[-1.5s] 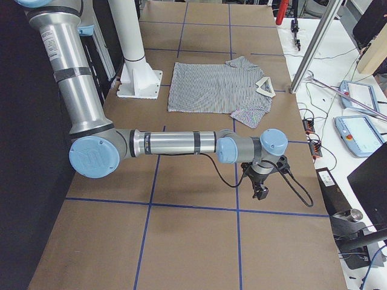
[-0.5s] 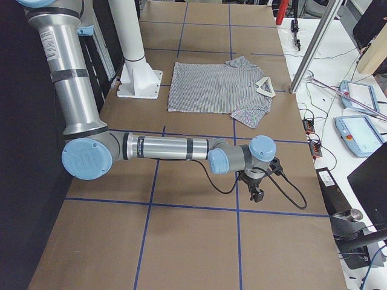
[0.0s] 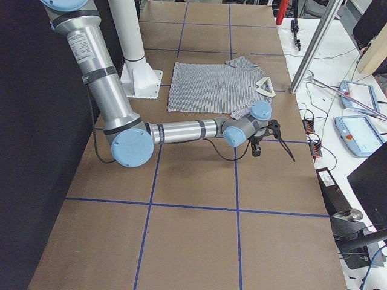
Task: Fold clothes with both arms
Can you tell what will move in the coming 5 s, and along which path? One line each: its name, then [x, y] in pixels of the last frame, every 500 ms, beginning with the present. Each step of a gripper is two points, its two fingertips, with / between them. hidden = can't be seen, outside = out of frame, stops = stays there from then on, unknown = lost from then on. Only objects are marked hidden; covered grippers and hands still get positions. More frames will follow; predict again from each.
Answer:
robot's left gripper: outside/[220, 1] outside/[220, 1] outside/[221, 1] outside/[221, 0] outside/[221, 0] outside/[221, 1] outside/[221, 1] outside/[221, 0] [229, 4]/[226, 6] [238, 24]/[236, 27] [246, 40]/[246, 45]
robot's right gripper: [250, 140]/[254, 155] [258, 118]/[256, 130] [256, 119]/[254, 128] [255, 123]/[253, 131] [254, 127]/[254, 127] [252, 111]/[252, 111] [251, 93]/[251, 94] [255, 94]/[254, 94] [256, 85]/[254, 93] [251, 87]/[247, 100] [247, 93]/[244, 107]

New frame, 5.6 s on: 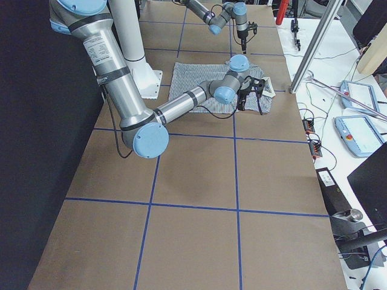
robot's left gripper: [245, 50]/[244, 55] [244, 52]/[244, 57] [243, 54]/[243, 58] [243, 55]/[242, 59] [243, 57]/[242, 59] [242, 58]/[242, 58] [242, 61]/[242, 61] [247, 66]/[247, 66] [248, 67]/[248, 68] [246, 64]/[247, 68] [231, 57]/[232, 60]
robot's right gripper: [247, 96]/[243, 110] [246, 96]/[243, 110] [246, 97]/[243, 111] [247, 97]/[243, 111] [246, 97]/[242, 111] [246, 98]/[242, 112] [246, 98]/[242, 112] [246, 98]/[242, 112] [247, 97]/[243, 111] [241, 90]/[237, 103] [217, 82]/[212, 95]

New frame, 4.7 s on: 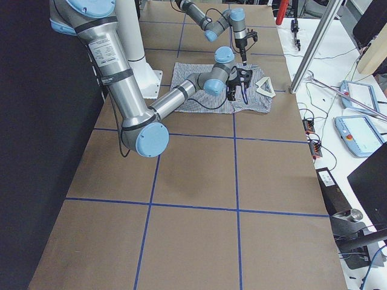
robot's left gripper: [242, 62]/[243, 66] [227, 54]/[227, 57] [221, 51]/[221, 54] [220, 52]/[221, 54] [220, 52]/[221, 55] [221, 52]/[221, 56] [221, 53]/[221, 56] [221, 52]/[221, 56] [216, 52]/[217, 55] [192, 56]/[194, 59] [179, 60]/[182, 65]
robot's right gripper: [236, 85]/[232, 99] [206, 84]/[199, 96] [180, 93]/[173, 103] [175, 99]/[167, 107] [173, 103]/[166, 110] [173, 105]/[166, 111] [172, 106]/[166, 112] [169, 109]/[168, 110] [169, 105]/[168, 105] stops

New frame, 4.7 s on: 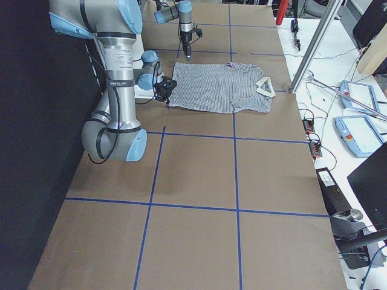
robot's left gripper: [187, 58]/[189, 62] [177, 61]/[180, 65] [173, 61]/[176, 66] [174, 62]/[177, 66] [176, 62]/[178, 66] [176, 62]/[178, 66] [176, 63]/[177, 66] [176, 64]/[176, 64] [171, 59]/[171, 59] [163, 52]/[163, 52] [187, 51]/[187, 51]
robot's right gripper: [168, 104]/[168, 104] [169, 104]/[168, 104] [169, 104]/[169, 105] [169, 105]/[169, 105] [169, 105]/[169, 105] [169, 105]/[169, 105] [169, 105]/[169, 105] [169, 105]/[169, 106] [165, 103]/[165, 104] [162, 97]/[162, 97] [188, 88]/[188, 88]

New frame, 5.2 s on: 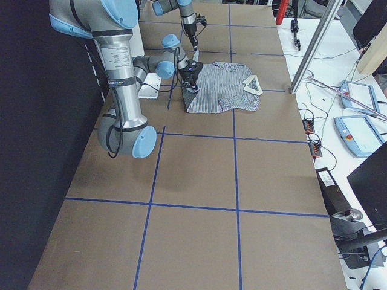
striped polo shirt: [220, 86] [224, 87] [228, 87] [232, 87] stops
robot's left gripper: [201, 52]/[201, 52] [228, 52]/[228, 52] [237, 56]/[237, 56] [239, 59]/[239, 59] stops
robot's right gripper: [202, 91]/[202, 91] [231, 101]/[231, 101] [246, 105]/[246, 105] [252, 106]/[252, 106] [253, 106]/[253, 107] [254, 104]/[252, 106] [251, 97]/[248, 102] [228, 99]/[223, 106] [216, 105]/[211, 112] [213, 109]/[209, 114] [210, 110]/[210, 110]

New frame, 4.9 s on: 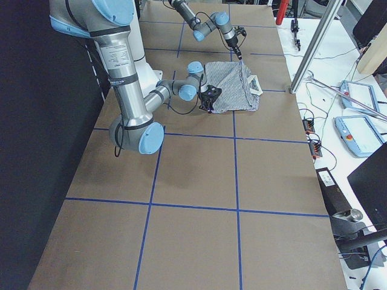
striped polo shirt: [232, 87] [230, 88] [227, 90] [220, 92] [208, 95] [197, 98] [191, 99] stops
robot's left gripper: [239, 59]/[241, 60] [240, 59]/[241, 60] [240, 58]/[241, 59] [240, 57]/[241, 58] [239, 57]/[240, 58] [235, 58]/[236, 59] [225, 59]/[226, 60] [202, 61]/[204, 62] [191, 65]/[194, 68] [189, 68]/[191, 71] [189, 69]/[191, 72]
robot's right gripper: [211, 110]/[211, 111] [201, 106]/[201, 106] [203, 105]/[203, 105] [201, 101]/[201, 101] [187, 101]/[187, 101] [163, 100]/[163, 100] [148, 100]/[146, 102] [176, 90]/[168, 97] [202, 88]/[194, 98] [209, 92]/[202, 102] [210, 94]/[203, 104]

